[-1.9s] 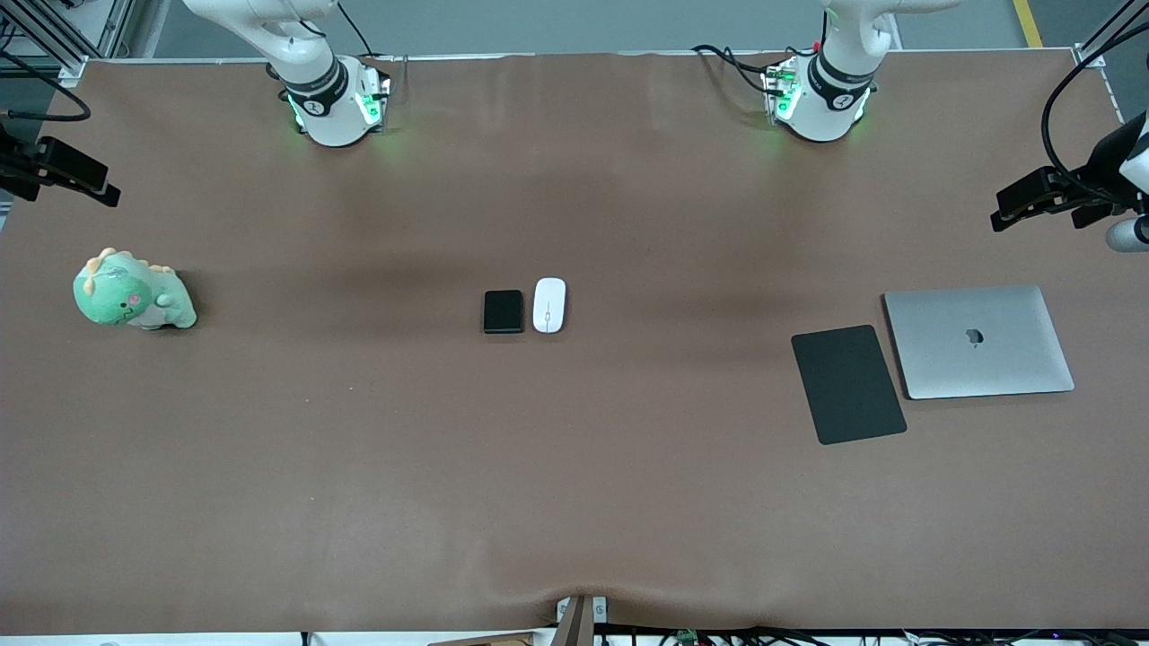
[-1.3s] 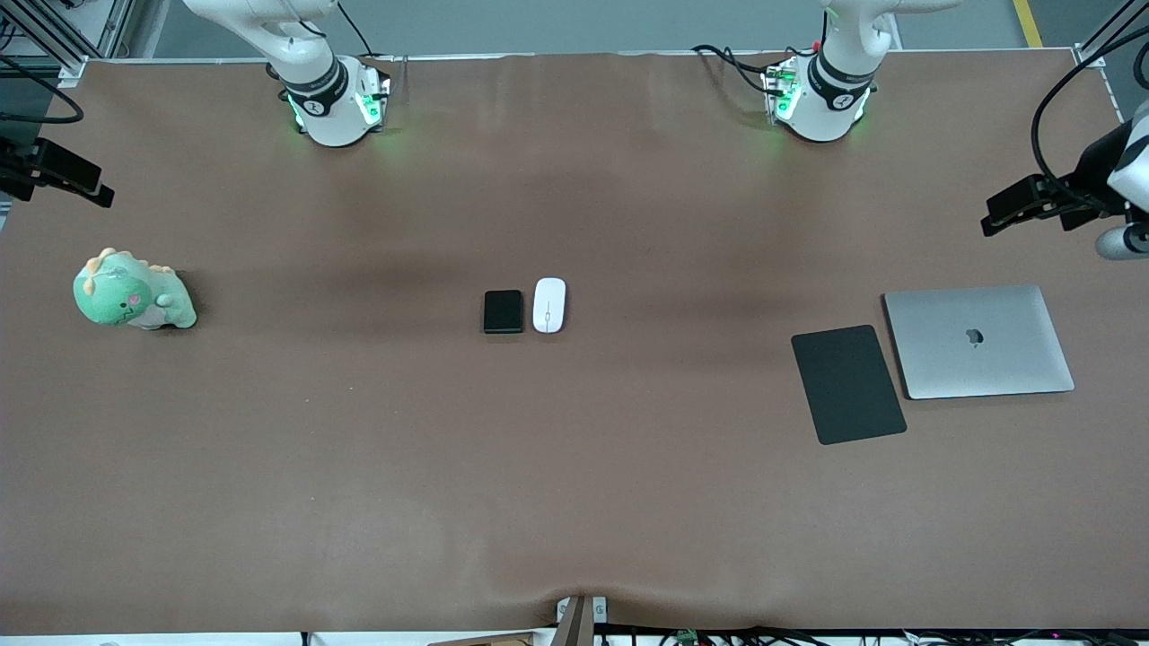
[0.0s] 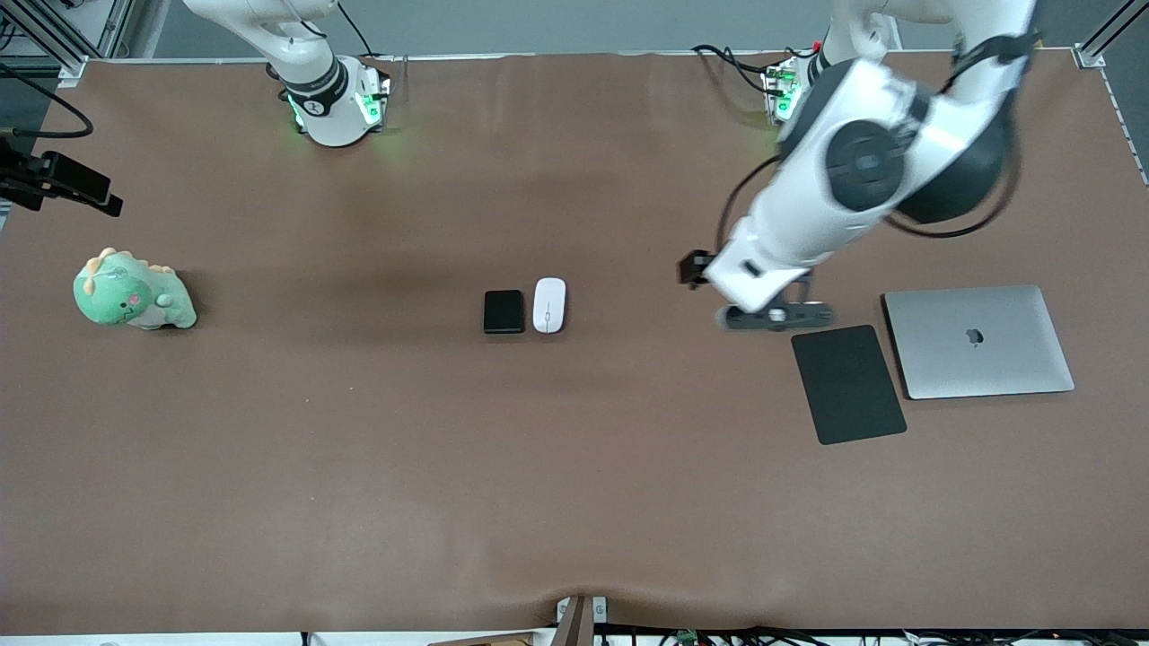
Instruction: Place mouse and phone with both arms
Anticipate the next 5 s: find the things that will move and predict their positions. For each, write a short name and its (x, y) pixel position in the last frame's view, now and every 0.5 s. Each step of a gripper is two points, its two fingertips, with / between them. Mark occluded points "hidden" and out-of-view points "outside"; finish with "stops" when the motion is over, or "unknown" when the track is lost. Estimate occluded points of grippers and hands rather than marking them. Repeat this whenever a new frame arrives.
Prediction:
white computer mouse: (549, 305) (549, 305) (549, 305) (549, 305) (549, 305) (550, 306) (551, 307) (559, 316) (625, 350) (709, 368) (799, 380)
robot's left gripper: (695, 284)/(757, 282) (587, 302)/(642, 297) (542, 302)/(590, 298) (527, 305)/(573, 306) (529, 304)/(573, 306) (532, 304)/(576, 306) (538, 306)/(571, 307) (538, 313)/(567, 313) (595, 348)/(627, 343) (724, 381)/(759, 375) (809, 387)/(842, 382)
robot's right gripper: (45, 204)/(118, 209) (48, 207)/(121, 212) (54, 212)/(126, 217) (73, 228)/(143, 232) (101, 252)/(168, 255) (144, 276)/(209, 275) (172, 298)/(235, 296) (211, 306)/(269, 302) (257, 320)/(313, 316) (328, 331)/(383, 324) (403, 331)/(457, 327)

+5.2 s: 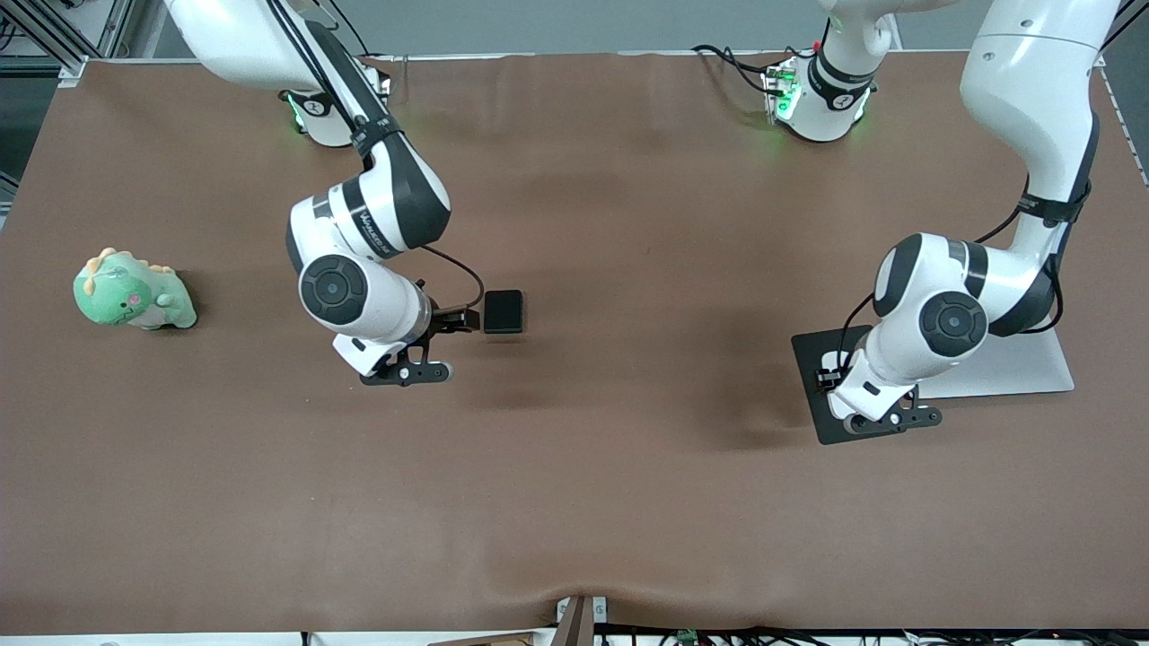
small black phone: (503, 312) (503, 312) (503, 312) (503, 312) (503, 312) (494, 316) (454, 336) (391, 357) (330, 350) (288, 336) (260, 324)
robot's left gripper: (824, 389)/(857, 385) (845, 394)/(877, 392) (834, 405)/(865, 405) (835, 407)/(866, 408) (831, 413)/(880, 415) (861, 419)/(918, 421) (887, 399)/(953, 399) (895, 349)/(965, 350) (934, 258)/(1010, 262) (964, 215)/(1042, 221) (959, 222)/(1036, 228)
robot's right gripper: (416, 329)/(468, 325) (440, 324)/(488, 321) (467, 329)/(514, 327) (478, 320)/(523, 320) (483, 317)/(523, 318) (486, 316)/(522, 318) (437, 337)/(474, 344) (373, 360)/(411, 371) (305, 354)/(343, 362) (266, 335)/(304, 340) (241, 329)/(277, 332)

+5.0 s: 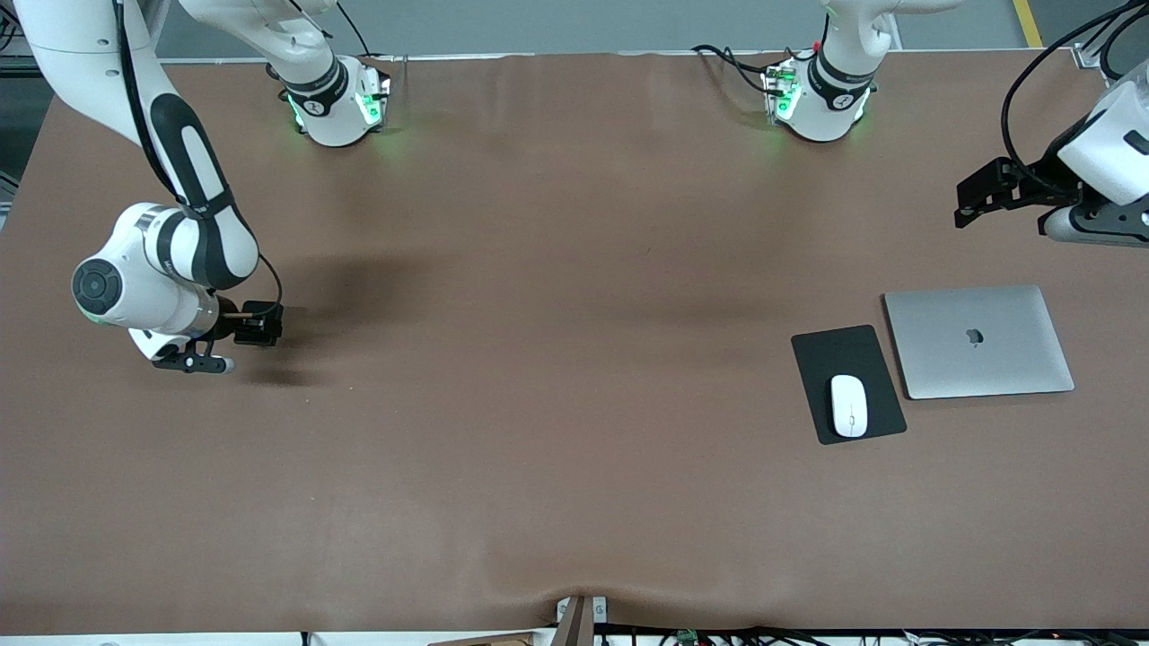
robot's left gripper: (960, 222)/(1037, 228) (1011, 224)/(1089, 224) (1004, 224)/(1081, 225) (996, 223)/(1073, 225) stops
robot's right gripper: (241, 329)/(277, 331) (237, 323)/(273, 324) (244, 320)/(280, 320) (220, 341)/(265, 340) (177, 379)/(230, 375) (121, 388)/(182, 381) (74, 351)/(140, 344) outside/(65, 265) outside/(46, 211) outside/(60, 196) (7, 183)/(81, 177)

